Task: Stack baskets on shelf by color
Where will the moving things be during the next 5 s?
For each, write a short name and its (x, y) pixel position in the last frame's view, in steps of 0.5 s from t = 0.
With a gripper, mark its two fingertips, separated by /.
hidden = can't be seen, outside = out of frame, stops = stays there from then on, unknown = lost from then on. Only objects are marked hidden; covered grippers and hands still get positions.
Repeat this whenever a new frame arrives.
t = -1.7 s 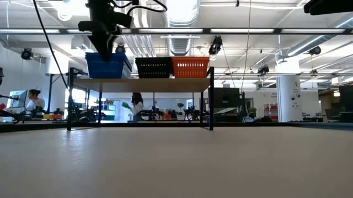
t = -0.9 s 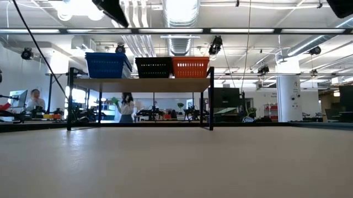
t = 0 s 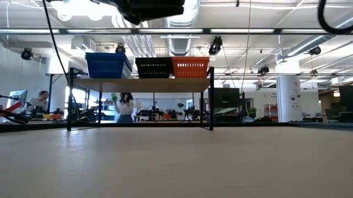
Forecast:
orange plastic basket: hidden hidden (242, 105) (227, 117) (224, 119) (205, 62) (187, 13) (191, 48) (192, 52) (191, 60) (190, 64)
robot's left gripper: (183, 10)/(184, 3) (192, 10)/(195, 2) (160, 23)/(165, 19) (159, 30)/(163, 26) (164, 37)/(168, 33) (162, 21)/(166, 15) (121, 10)/(126, 4) (120, 21)/(125, 15) (120, 21)/(125, 15) (120, 23)/(124, 18) (130, 31)/(137, 26)
robot's right gripper: outside (318, 104)/(317, 104) (201, 81)/(201, 80) (258, 74)/(250, 74) (270, 102)/(256, 95) (240, 108)/(239, 108) outside (194, 43)/(194, 43) (195, 43)/(195, 43) (196, 27)/(196, 29) (245, 22)/(244, 24)

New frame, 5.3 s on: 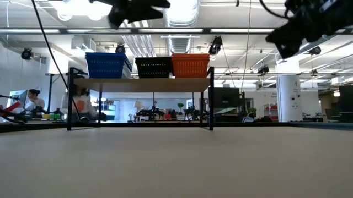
black plastic basket: (154, 68) (154, 68) (154, 68) (151, 67) (151, 67) (151, 67) (149, 67) stops
robot's left gripper: (162, 16)/(168, 8) (154, 52)/(157, 51) (150, 69)/(150, 69) (144, 56)/(144, 56) (152, 36)/(152, 36) outside (138, 1)/(138, 1) outside (127, 14)/(127, 14) (126, 33)/(126, 33) (108, 30)/(108, 30)
robot's right gripper: (269, 39)/(268, 40) (268, 57)/(267, 57) (267, 65)/(266, 65) (266, 69)/(265, 69) (244, 55)/(245, 55) (213, 67)/(213, 67) (200, 70)/(200, 70) (231, 64)/(232, 64) (279, 53)/(279, 54) (285, 47)/(284, 48) (284, 48)/(284, 49)

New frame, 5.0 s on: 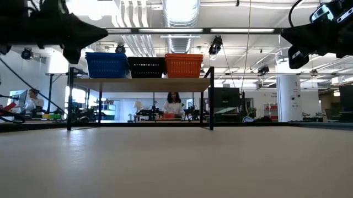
robot's left gripper: (108, 30)/(108, 30) (94, 38)/(94, 38) (89, 56)/(89, 56) (90, 60)/(90, 60) (91, 64)/(91, 64) (91, 68)/(91, 68) stops
robot's right gripper: (284, 48)/(284, 49) (283, 57)/(283, 58) (283, 60)/(282, 60) stops

